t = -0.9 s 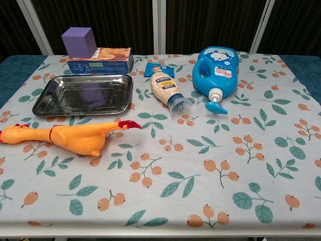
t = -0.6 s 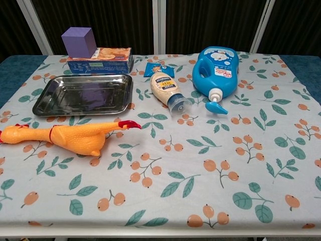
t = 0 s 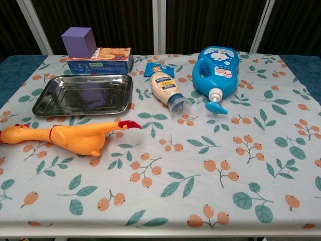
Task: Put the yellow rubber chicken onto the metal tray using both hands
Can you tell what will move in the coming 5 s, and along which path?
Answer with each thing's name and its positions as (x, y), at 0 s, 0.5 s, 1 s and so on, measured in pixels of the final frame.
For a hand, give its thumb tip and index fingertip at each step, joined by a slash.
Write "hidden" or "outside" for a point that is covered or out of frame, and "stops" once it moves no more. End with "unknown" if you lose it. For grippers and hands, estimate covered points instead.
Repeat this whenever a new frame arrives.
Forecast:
yellow rubber chicken: (69, 137) (69, 137) (69, 137) (69, 129) (64, 108) (97, 91) (133, 69) (146, 53) (149, 46) (147, 48) (148, 58)
left robot hand: outside (21, 141)/(39, 109) (34, 146)/(49, 122) (37, 141)/(44, 124) (27, 126)/(31, 113) (54, 108)/(62, 93) (92, 84)/(98, 68) (106, 67)/(111, 52) (108, 60)/(112, 43) (108, 61)/(112, 44) (109, 64)/(113, 47)
right robot hand: outside outside outside outside outside outside (243, 69)/(222, 15) (204, 66)/(178, 17) (192, 65)/(161, 23) (186, 66)/(160, 28) (183, 81)/(160, 43)

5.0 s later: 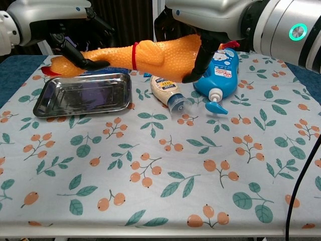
yellow rubber chicken: (148, 58) (149, 53) (150, 53) (149, 61) (148, 66) (140, 62) (103, 64) (87, 72) (89, 80) (85, 87) (85, 87)
left robot hand: (109, 64)/(113, 47) (110, 63)/(114, 47) (111, 63)/(115, 47) (110, 64)/(115, 48) (110, 66)/(114, 50) (102, 68)/(107, 53) (71, 71)/(75, 58) (62, 79)/(64, 68) (65, 86)/(69, 71) (60, 98)/(71, 65) outside
right robot hand: (183, 81)/(160, 43) (193, 75)/(166, 23) (190, 73)/(163, 31) (185, 82)/(162, 45) (183, 91)/(160, 52) (199, 69)/(173, 13) outside outside outside outside outside

